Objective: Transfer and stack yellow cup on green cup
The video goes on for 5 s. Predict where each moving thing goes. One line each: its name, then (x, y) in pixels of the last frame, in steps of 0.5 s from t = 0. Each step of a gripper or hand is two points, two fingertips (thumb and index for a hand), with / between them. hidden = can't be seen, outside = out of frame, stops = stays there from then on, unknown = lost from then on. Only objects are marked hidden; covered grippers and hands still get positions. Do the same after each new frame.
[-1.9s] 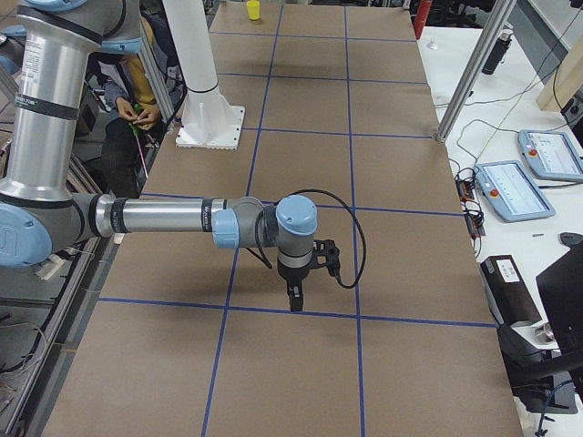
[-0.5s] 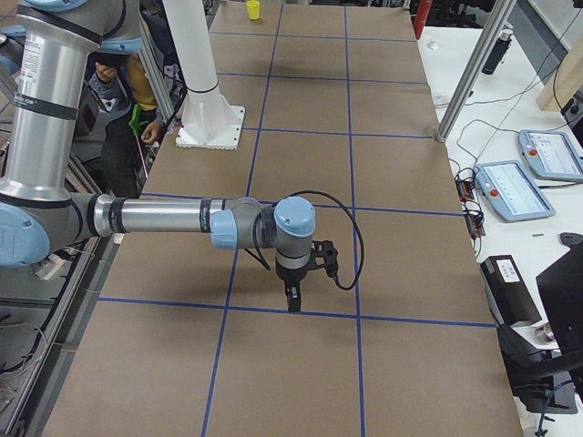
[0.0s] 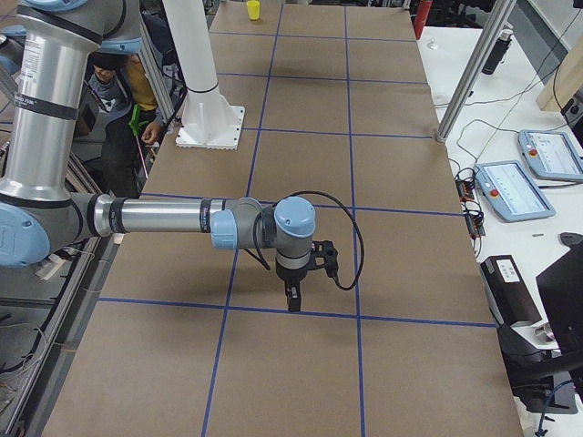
robot's left gripper: outside outside outside outside outside outside outside outside (262, 1)/outside (260, 7)/(269, 3) (258, 11)/(267, 7)

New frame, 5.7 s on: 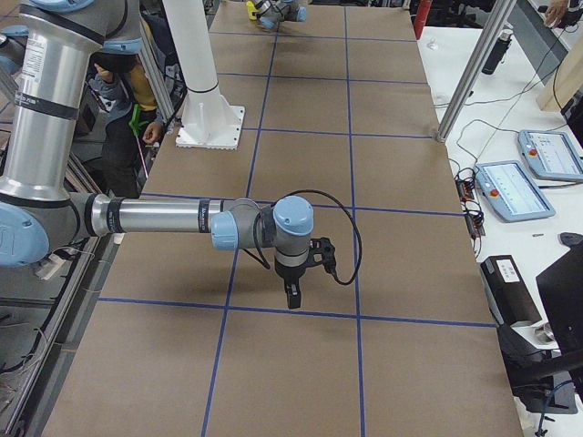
yellow cup: (253, 10) (253, 10) (253, 10) (253, 9) (253, 6) (253, 3) hidden hidden hidden hidden (307, 2)
robot's left gripper: (253, 14)/(261, 9) (252, 14)/(259, 9) (250, 12)/(257, 7) (249, 12)/(256, 7) (249, 12)/(255, 8) (248, 8)/(254, 6) outside outside outside outside outside/(322, 1)

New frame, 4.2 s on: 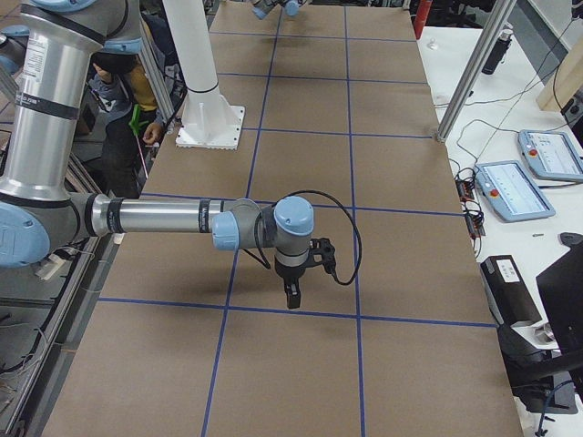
yellow cup: hidden (307, 2) hidden hidden hidden (354, 7) (348, 10) (341, 14) (340, 28) (339, 42) (335, 56)
hand of seated person on the left: (103, 69)/(95, 65) (103, 69)/(95, 65) (103, 69)/(95, 65) (103, 69)/(95, 65) (103, 69)/(95, 65) (103, 69)/(95, 65) (103, 70)/(96, 66) (104, 71)/(96, 66) (107, 75)/(103, 75) (111, 80)/(110, 85) (116, 86)/(116, 93)
robot's left gripper: outside outside/(311, 3) outside outside outside/(357, 1) (360, 8)/(355, 13) (353, 18)/(343, 22) (348, 23)/(335, 23) (346, 29)/(332, 28) (347, 43)/(332, 42) (340, 72)/(325, 71)
robot's right gripper: (286, 276)/(292, 305) (287, 276)/(292, 305) (287, 275)/(293, 304) (288, 275)/(293, 304) (288, 275)/(293, 304) (290, 273)/(296, 301) (298, 265)/(305, 294) (305, 255)/(313, 283) (315, 240)/(325, 267) (324, 220)/(332, 249) (340, 190)/(343, 219)

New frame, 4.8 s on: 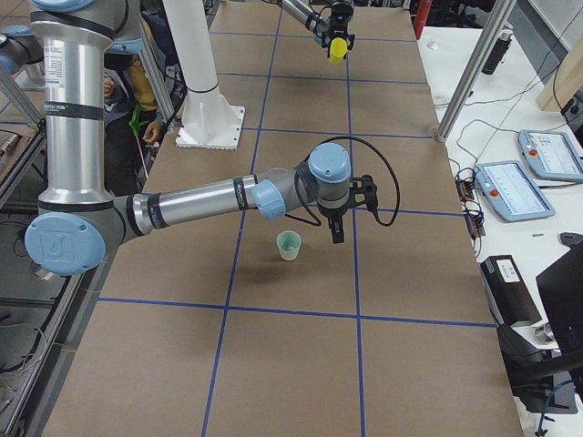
yellow cup: (338, 50) (331, 63) (325, 75) (324, 78) (322, 82) (321, 85) (321, 85) (320, 85) (319, 87) (318, 91) (336, 103)
hand of seated person on the left: (113, 83)/(114, 90) (119, 90)/(120, 96) (124, 96)/(125, 102) (123, 96)/(124, 102) (122, 96)/(123, 103) (121, 96)/(122, 103) (123, 96)/(124, 103) (124, 96)/(125, 102) (117, 87)/(115, 91) (104, 68)/(95, 65) (105, 70)/(96, 66)
hand of seated person on the right: (145, 134)/(145, 141) outside outside outside outside (133, 106)/(128, 112) (132, 104)/(128, 109) (133, 103)/(130, 109) (139, 113)/(138, 121) (143, 132)/(143, 139) (143, 132)/(143, 139)
robot's left gripper: (344, 59)/(330, 58) (335, 81)/(320, 80) (333, 87)/(318, 85) (332, 88)/(316, 86) (330, 90)/(315, 89) (330, 90)/(314, 89) (330, 90)/(314, 89) (329, 90)/(313, 89) (326, 91)/(310, 90) (327, 90)/(307, 88) (334, 87)/(312, 87)
robot's right gripper: (332, 208)/(338, 237) (346, 160)/(348, 187) (341, 103)/(339, 128) (329, 80)/(327, 102) (329, 69)/(325, 89) (324, 74)/(321, 93) (322, 83)/(319, 101) (321, 86)/(318, 103) (318, 91)/(318, 93) (318, 97)/(318, 98) (318, 103)/(318, 103)

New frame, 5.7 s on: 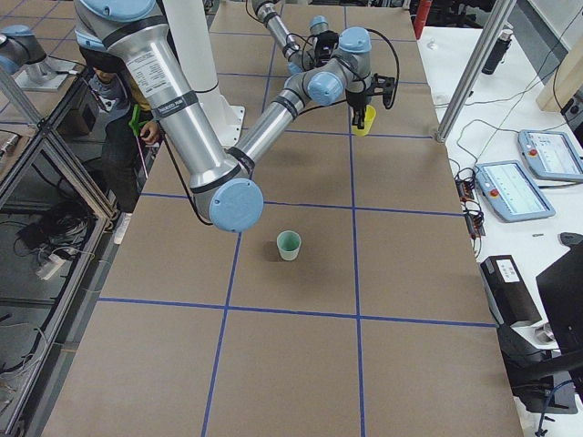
yellow cup: (363, 120) (373, 156) (367, 181) (359, 204) (348, 203) (336, 202) (326, 203) (319, 210) (309, 221) (299, 232) (292, 238)
robot's left gripper: (341, 85)/(320, 85) (366, 70)/(347, 74) (383, 46)/(367, 50) (376, 31)/(363, 37) (376, 5)/(364, 13) outside outside outside stops
robot's right gripper: (360, 127)/(360, 127) (374, 163)/(374, 164) (367, 197)/(367, 198) (362, 211)/(362, 212) (360, 214)/(360, 215) (339, 209)/(339, 210) (326, 211)/(326, 212) (320, 217)/(320, 218) (303, 225)/(303, 227) (295, 240)/(295, 241) (294, 242)/(294, 243)

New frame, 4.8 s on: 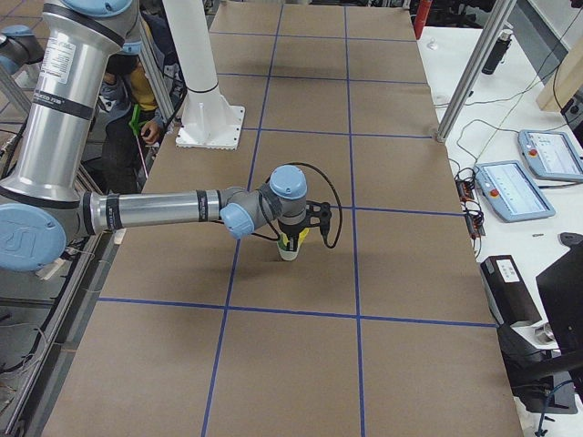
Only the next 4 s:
robot's right gripper: (295, 243)/(295, 244) (293, 242)/(293, 243) (295, 234)/(294, 250) (297, 240)/(297, 267) (309, 260)/(312, 288) (308, 266)/(311, 295) stops

